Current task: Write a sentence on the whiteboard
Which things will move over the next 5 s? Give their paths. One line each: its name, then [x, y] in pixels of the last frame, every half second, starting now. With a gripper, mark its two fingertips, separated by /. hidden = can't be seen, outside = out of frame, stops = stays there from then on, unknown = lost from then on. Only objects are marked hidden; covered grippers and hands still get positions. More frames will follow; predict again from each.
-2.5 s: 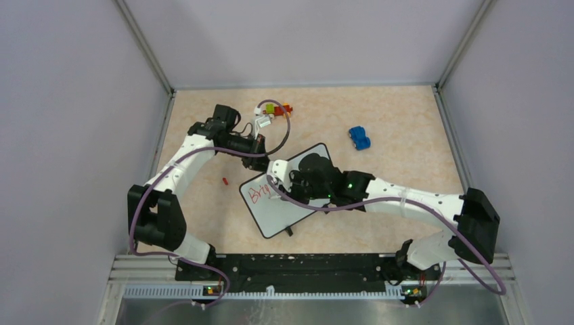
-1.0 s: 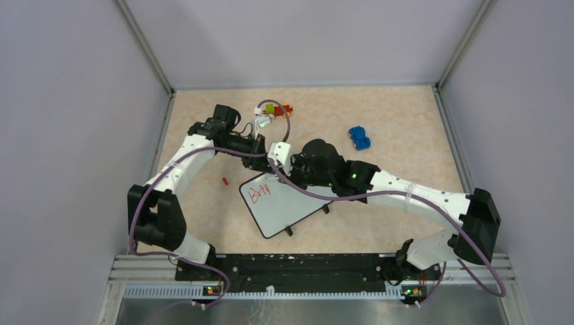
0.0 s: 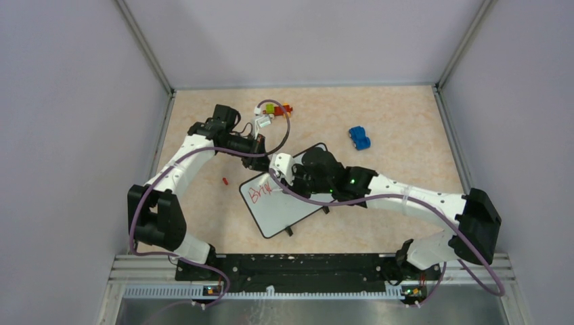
red whiteboard marker: [286, 189] [286, 187] [287, 186] [287, 184] [289, 184] [291, 187] [291, 184] [290, 183] [290, 181] stops
robot's right gripper: [284, 188]/[284, 187] [283, 188]/[284, 186] [283, 184]/[283, 183] [284, 183]/[284, 181] [285, 184]/[285, 182] [287, 186]/[287, 185] [288, 183]/[288, 182] [285, 182]/[285, 180] [287, 179]/[287, 178] stops

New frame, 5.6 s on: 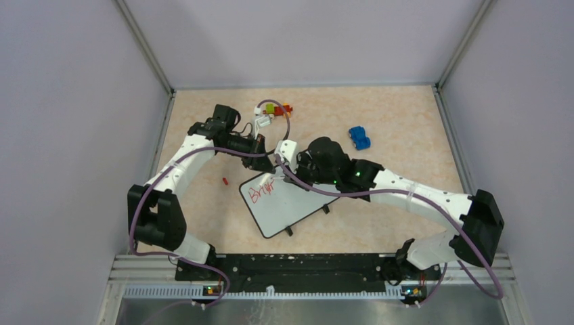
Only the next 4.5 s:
robot's right gripper: [285, 177]/[285, 176] [288, 184]/[289, 182] [290, 183]/[291, 182] [291, 182]/[291, 181] [291, 180]/[292, 178] [293, 177]/[293, 176] [292, 173]/[293, 171] [289, 173]/[290, 172] [291, 180]/[291, 179] [295, 182]/[296, 181]

